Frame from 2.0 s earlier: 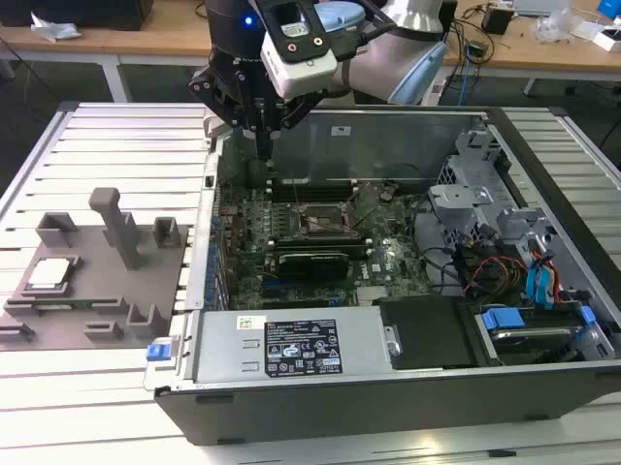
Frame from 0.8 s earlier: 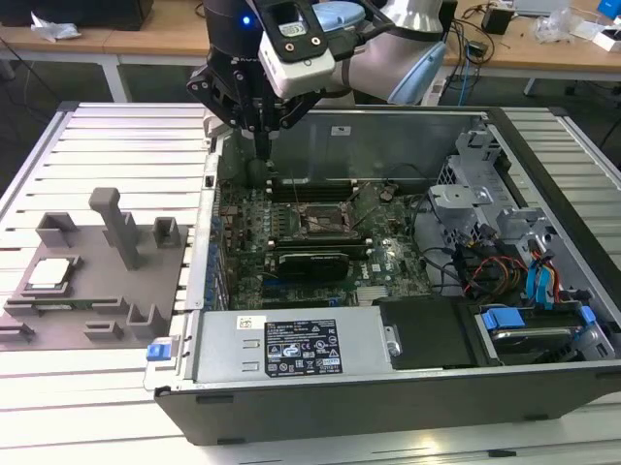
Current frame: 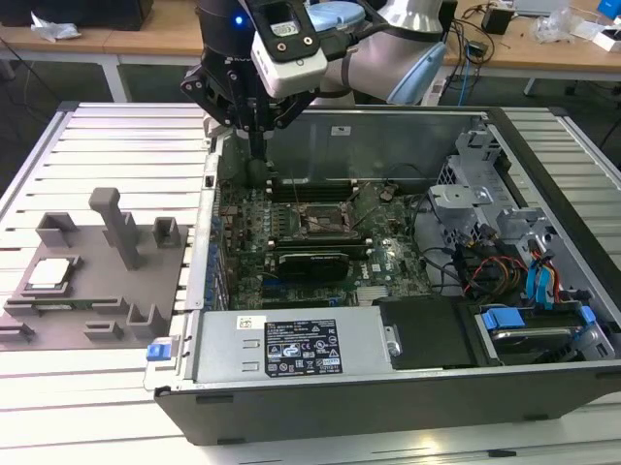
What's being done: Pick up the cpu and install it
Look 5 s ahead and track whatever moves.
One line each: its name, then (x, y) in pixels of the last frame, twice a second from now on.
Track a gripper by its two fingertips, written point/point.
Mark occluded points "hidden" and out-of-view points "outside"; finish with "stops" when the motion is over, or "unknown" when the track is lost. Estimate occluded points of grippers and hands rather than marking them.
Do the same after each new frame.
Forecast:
gripper: (258, 156)/(258, 156) (251, 157)/(250, 157) (243, 157)/(243, 157) (232, 157)/(232, 157) (223, 157)/(223, 157) (217, 157)/(216, 157) (210, 157)/(210, 157) (203, 157)/(203, 157) (197, 157)/(197, 157) (189, 157)/(188, 157) (178, 157)/(178, 157)

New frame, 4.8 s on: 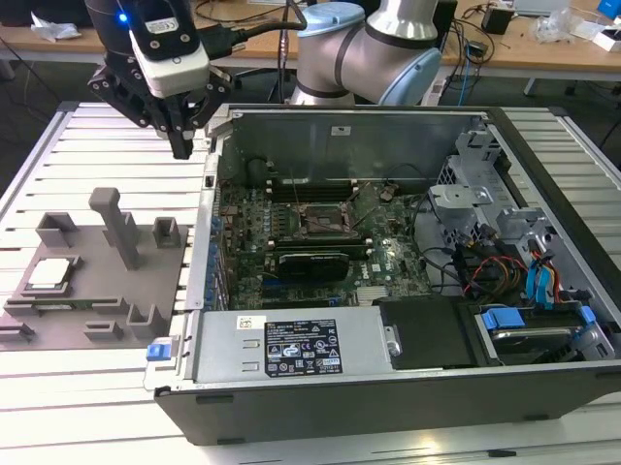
gripper: (184, 157)/(183, 157) (172, 157)/(172, 157) (165, 157)/(164, 157) (153, 157)/(152, 157) (144, 157)/(143, 157) (130, 157)/(130, 157) (118, 157)/(117, 157) (106, 157)/(106, 157) (95, 157)/(94, 157) (86, 157)/(85, 157) (78, 159)/(77, 159)

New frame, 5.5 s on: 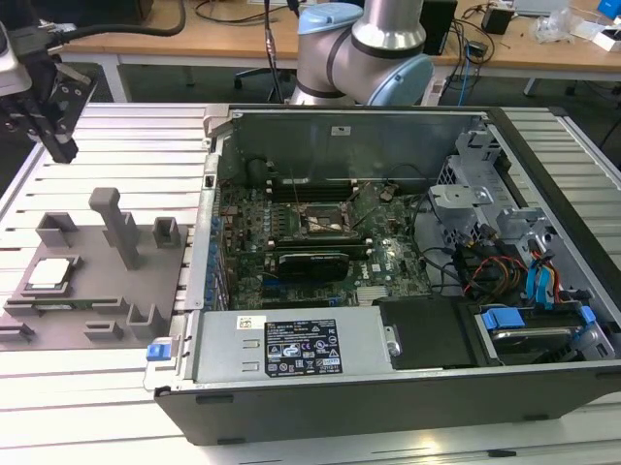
gripper: (68, 160)/(67, 160) (55, 161)/(54, 161) (44, 162)/(43, 162) (34, 163)/(34, 163) (29, 168)/(28, 168) (26, 176)/(25, 176) (25, 183)/(25, 183) (27, 190)/(26, 190) (29, 196)/(28, 196) (30, 201)/(30, 201) (32, 205)/(31, 205)

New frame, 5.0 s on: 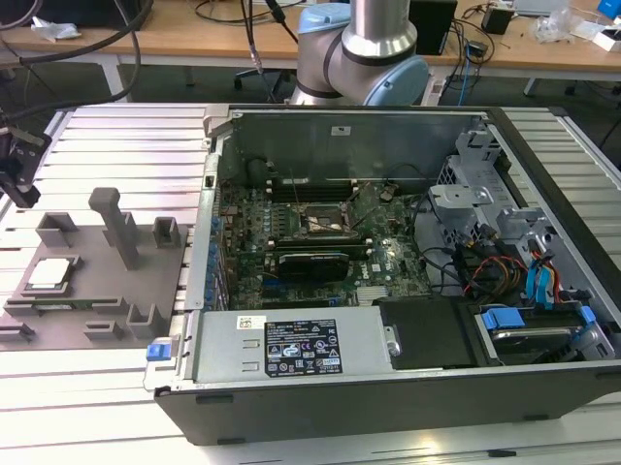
gripper: (32, 205)/(31, 205) (32, 205)/(31, 205) (32, 205)/(32, 205) (32, 205)/(32, 205) (33, 206)/(33, 206) (35, 209)/(34, 209) (38, 213)/(37, 213) (41, 220)/(41, 220) (41, 230)/(40, 230) (41, 239)/(40, 239) (42, 248)/(41, 248)

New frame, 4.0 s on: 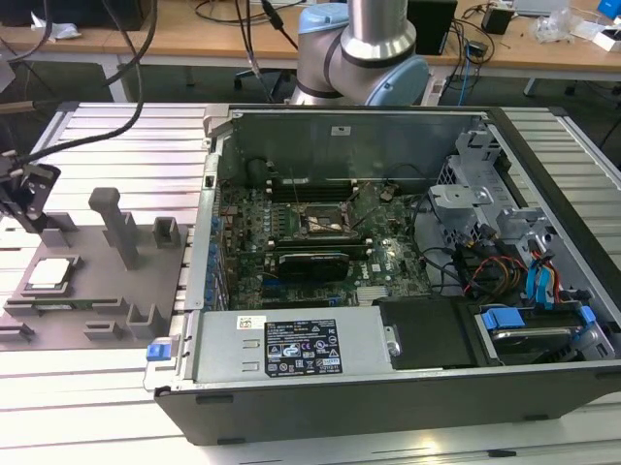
gripper: (41, 230)/(40, 230) (41, 239)/(40, 239) (42, 248)/(41, 248) (41, 253)/(40, 253) (41, 255)/(41, 255) (40, 256)/(40, 256) (42, 260)/(41, 260) (43, 266)/(43, 266) (46, 270)/(45, 270) stops

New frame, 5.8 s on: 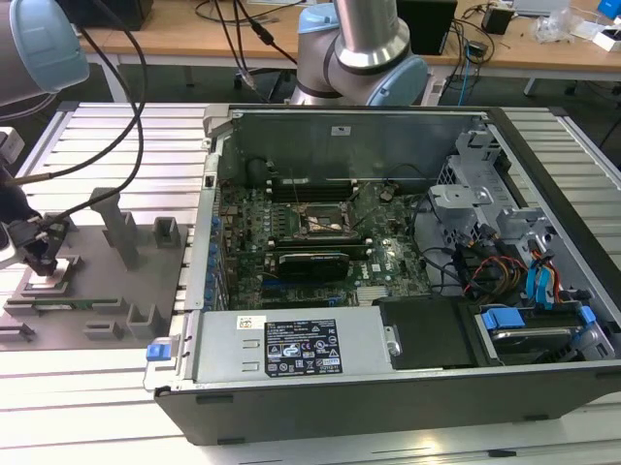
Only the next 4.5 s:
gripper: (50, 272)/(50, 272) (60, 271)/(40, 272) (66, 270)/(32, 272) (69, 271)/(31, 272) (71, 272)/(33, 274) stops

